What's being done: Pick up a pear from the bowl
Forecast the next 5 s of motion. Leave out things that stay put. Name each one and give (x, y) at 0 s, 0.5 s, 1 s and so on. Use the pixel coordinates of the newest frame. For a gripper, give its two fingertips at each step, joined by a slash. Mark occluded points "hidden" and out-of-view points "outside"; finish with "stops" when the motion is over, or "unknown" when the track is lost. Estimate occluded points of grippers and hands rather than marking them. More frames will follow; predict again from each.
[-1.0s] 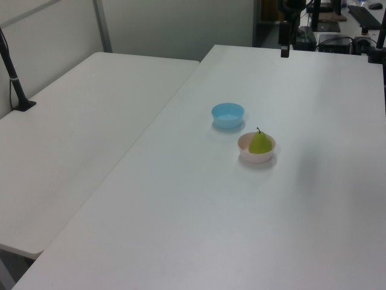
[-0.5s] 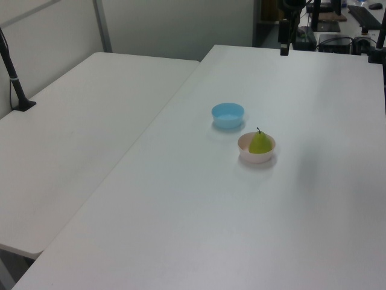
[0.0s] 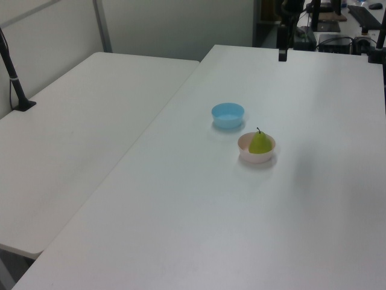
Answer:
green pear: (260, 144) (260, 144) (260, 144) (260, 144) (260, 144) (259, 143) (256, 133) (260, 106) (266, 90) (272, 88) (270, 104)
gripper: (289, 47)/(283, 60) (277, 78)/(274, 92) (268, 107)/(267, 122) (264, 125)/(264, 141) (262, 134)/(262, 148) (261, 135)/(261, 148) (258, 124)/(257, 136) (262, 97)/(261, 109) (271, 78)/(267, 89) (276, 80)/(271, 90) (275, 95)/(270, 105)

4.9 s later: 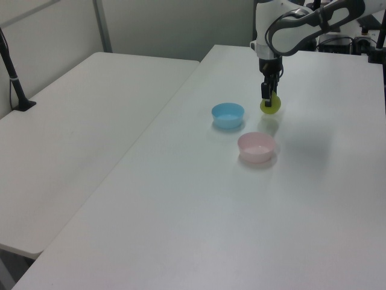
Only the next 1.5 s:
gripper: (275, 95)/(270, 104) (276, 94)/(269, 107) (275, 73)/(268, 86) (277, 55)/(269, 68)

